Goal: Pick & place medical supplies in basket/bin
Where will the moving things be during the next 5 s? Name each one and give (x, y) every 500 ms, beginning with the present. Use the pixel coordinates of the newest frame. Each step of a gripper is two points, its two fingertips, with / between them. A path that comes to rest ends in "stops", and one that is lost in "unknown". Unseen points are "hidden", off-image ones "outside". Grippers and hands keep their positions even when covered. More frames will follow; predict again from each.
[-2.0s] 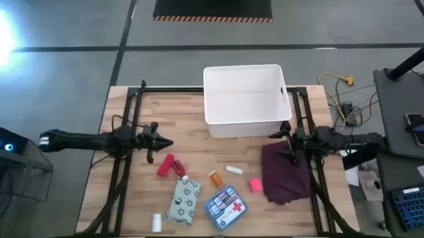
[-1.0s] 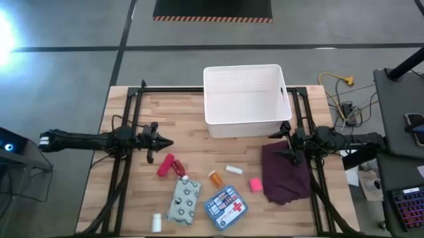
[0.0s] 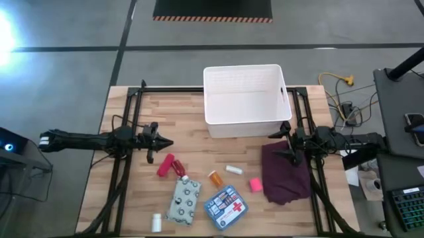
robot's left gripper: (174, 144)/(174, 144) (174, 144)/(174, 144) (174, 144)/(174, 144) (174, 144)/(174, 144) (174, 144)/(174, 144) (174, 144)/(174, 144) (174, 144)/(174, 144) (174, 144)/(174, 144) (174, 143)/(174, 143) (173, 132)/(173, 132) (168, 120)/(168, 120)
robot's right gripper: (272, 151)/(268, 138) (272, 151)/(268, 138) (272, 151)/(268, 138) (272, 151)/(268, 138) (272, 151)/(268, 138) (272, 151)/(268, 138) (272, 151)/(268, 138) (272, 151)/(268, 138) (272, 150)/(268, 136) (291, 128)/(283, 118) (302, 109)/(292, 104)

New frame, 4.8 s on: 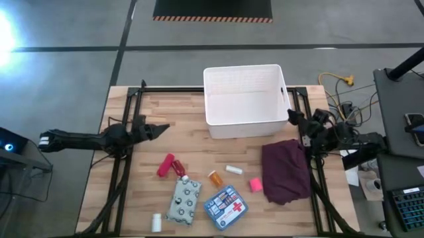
white gauze roll: (234, 170) (234, 170) (234, 170) (234, 170) (234, 170) hidden hidden hidden (225, 142) hidden hidden
robot's left gripper: (171, 126)/(171, 126) (165, 115)/(165, 115) (164, 114)/(164, 114) (172, 136)/(172, 136) (172, 151)/(172, 151) (170, 155)/(170, 155) (170, 153)/(170, 153) stops
robot's right gripper: (297, 116)/(288, 110) (295, 107)/(288, 102) (264, 137)/(267, 134) (263, 168)/(270, 159) (249, 180)/(251, 168) (233, 181)/(237, 170) (235, 176)/(238, 164) (234, 176)/(236, 170) (225, 161)/(226, 160) (241, 99)/(244, 97) (243, 103)/(253, 95)

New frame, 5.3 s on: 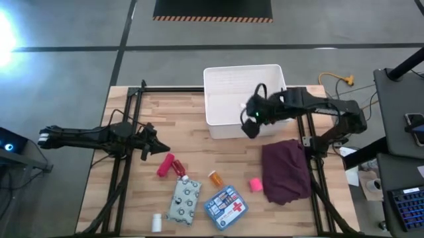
long crimson bandage roll: (165, 165) (165, 165) (165, 165) (165, 165) (165, 165) (165, 165) (165, 166) (165, 163) (173, 142) (202, 97) (232, 97)
robot's left gripper: (171, 150)/(171, 150) (172, 148)/(172, 148) (170, 150)/(170, 150) (158, 142)/(158, 142) (158, 153)/(159, 154) (156, 156)/(163, 161) (160, 164)/(168, 169) (164, 165)/(169, 169) (175, 141)/(177, 142) (209, 97)/(210, 99) (229, 92)/(231, 97)
robot's right gripper: (248, 126)/(258, 116) (257, 150)/(267, 141) (256, 148)/(267, 139) (256, 147)/(267, 139) (258, 147)/(268, 138) (260, 147)/(268, 136) (266, 142)/(272, 131) (271, 138)/(279, 128) (268, 136)/(276, 126) (265, 135)/(274, 126) (268, 136)/(277, 128)

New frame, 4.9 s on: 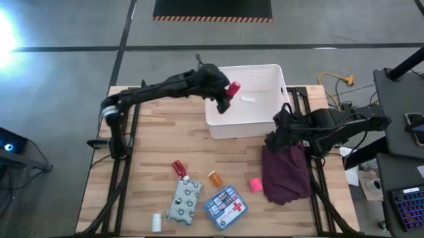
long crimson bandage roll: (231, 93) (240, 111) (242, 115) (241, 116) stops
red bottle with white cap: (180, 170) (180, 170) (180, 170) (180, 170) (180, 170) (184, 171) (183, 161) (194, 117) (235, 94) (233, 125) hidden
robot's left gripper: (229, 92)/(230, 95) (215, 89)/(220, 99) (176, 138)/(175, 149) (173, 159)/(170, 169) (181, 161)/(174, 170) (183, 164)/(177, 173) (178, 158)/(176, 163) (193, 114)/(194, 121) (228, 95)/(230, 101) (229, 88)/(231, 100) (206, 102)/(208, 115)
robot's right gripper: (267, 135)/(276, 127) (268, 136)/(277, 127) (267, 136)/(275, 126) (266, 136)/(274, 126) (266, 138)/(274, 129) (266, 138)/(274, 129) (266, 138)/(274, 128) (266, 136)/(274, 126) (267, 140)/(275, 130) (273, 149)/(282, 140) (268, 170)/(274, 159)

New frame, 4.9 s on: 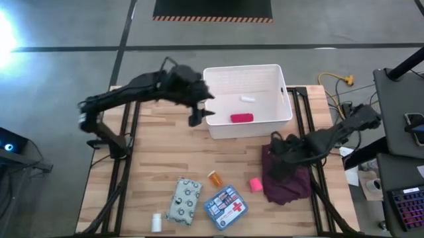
short pink bandage roll: (256, 185) hidden hidden hidden (241, 157) (241, 136) (252, 152) (218, 149) (214, 146) stops
robot's left gripper: (212, 97)/(213, 111) (180, 112)/(182, 122) (171, 110)/(172, 121) (170, 111)/(172, 123) (170, 111)/(172, 123) (170, 111)/(172, 123) (170, 111)/(172, 122) (173, 122)/(175, 132) (188, 135)/(189, 143) (202, 137)/(207, 146) (206, 139)/(212, 142)
robot's right gripper: (270, 166)/(277, 155) (255, 188)/(265, 181) (251, 192)/(262, 187) (247, 186)/(252, 184) (247, 167)/(248, 167) (250, 120)/(250, 120) (257, 103)/(261, 102) (243, 156)/(251, 148) (232, 159)/(240, 153) (254, 164)/(264, 159) (277, 165)/(286, 161)

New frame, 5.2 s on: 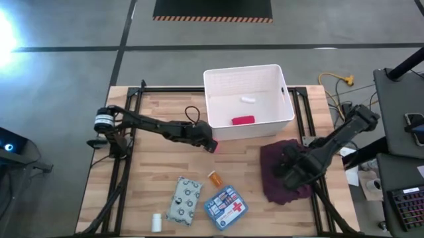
short pink bandage roll: (213, 147) (207, 148) (210, 135) (215, 119) (220, 103) (221, 99) stops
orange pill bottle: (216, 179) (216, 179) (216, 179) (216, 179) (216, 179) (216, 179) (216, 179) (216, 179) hidden hidden (215, 136)
robot's left gripper: (207, 139)/(212, 142) (206, 143)/(208, 145) (194, 121)/(194, 121) (223, 89)/(224, 90) (220, 78)/(225, 88) (182, 145)/(185, 151) (164, 176)/(168, 183) (159, 185)/(161, 193) (150, 188)/(151, 197) stops
robot's right gripper: (281, 162)/(290, 159) (282, 160)/(291, 156) (281, 159)/(290, 155) (278, 157)/(287, 154) (274, 154)/(283, 150) (268, 160)/(276, 153) (247, 173)/(252, 166) (224, 182)/(229, 175) (211, 185)/(219, 176) (213, 183)/(219, 176) (209, 157)/(212, 151)

